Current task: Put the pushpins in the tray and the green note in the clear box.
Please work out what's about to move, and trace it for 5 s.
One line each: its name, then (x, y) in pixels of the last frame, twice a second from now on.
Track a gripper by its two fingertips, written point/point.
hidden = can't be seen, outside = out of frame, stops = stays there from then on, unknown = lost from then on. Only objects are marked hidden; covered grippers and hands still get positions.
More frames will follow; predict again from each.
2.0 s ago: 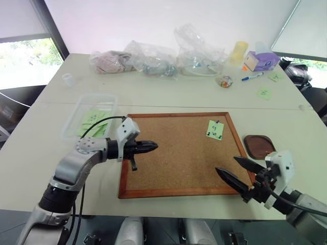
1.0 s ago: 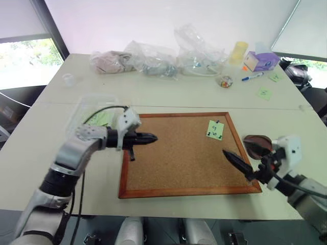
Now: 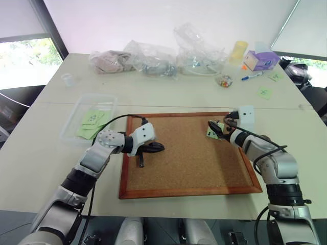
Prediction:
blue pushpin: (218, 122) (218, 122) (219, 118) hidden hidden hidden hidden (260, 148) stops
right gripper: (208, 121)/(226, 116) (215, 120)/(219, 120) (217, 117)/(220, 116) (235, 114)/(238, 114) (264, 140)/(269, 139) (258, 140)/(269, 139) (252, 140)/(269, 139) (244, 134)/(269, 135) (211, 133)/(231, 129) (215, 137)/(225, 135) (220, 136)/(223, 136)

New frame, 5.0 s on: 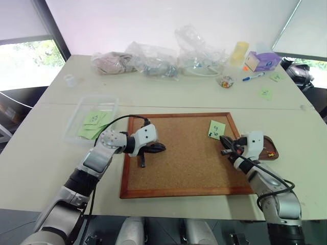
green note: (217, 130) (213, 128) (212, 128) (212, 128) (212, 128) (212, 128) (212, 128) (213, 127) (218, 119) (220, 113) (220, 107)
teal pushpin: (222, 137) hidden hidden (261, 146) hidden (261, 147) (261, 147) (261, 147) hidden hidden hidden
yellow pushpin: (271, 155) hidden hidden hidden hidden (284, 150) stops
left gripper: (166, 149)/(166, 147) (166, 149)/(166, 147) (166, 149)/(165, 147) (166, 149)/(165, 147) (166, 149)/(165, 147) (166, 149)/(165, 147) (166, 149)/(165, 147) (166, 149)/(165, 147) (178, 137)/(177, 136) (200, 116)/(198, 116) (220, 100)/(217, 102)
right gripper: (220, 136)/(223, 136) (236, 127)/(239, 127) (262, 141)/(265, 140) (249, 142)/(270, 142) (238, 126)/(262, 125) (203, 132)/(223, 128) (207, 132)/(213, 131) (209, 130)/(212, 130) (213, 123)/(216, 122) (214, 117)/(217, 116) (214, 113)/(217, 111)

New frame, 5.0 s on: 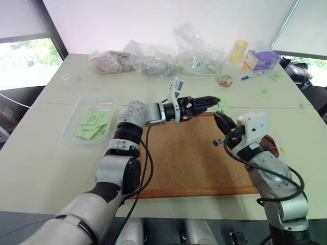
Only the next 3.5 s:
green note: (220, 107) (217, 111) (208, 116) (206, 119) (204, 116) (202, 113) (161, 104) (93, 108)
left gripper: (220, 100)/(217, 102) (219, 110)/(217, 110) (211, 113)/(209, 113) (209, 116)/(208, 116) (207, 113)/(206, 113) (206, 110)/(205, 110) (164, 101)/(163, 101) (97, 106)/(96, 106)
right gripper: (214, 113)/(217, 111) (210, 114)/(213, 113) (255, 125)/(258, 124) (268, 136)/(274, 135) (263, 131)/(278, 131) (259, 126)/(282, 127) (226, 128)/(250, 121) (171, 149)/(187, 132)

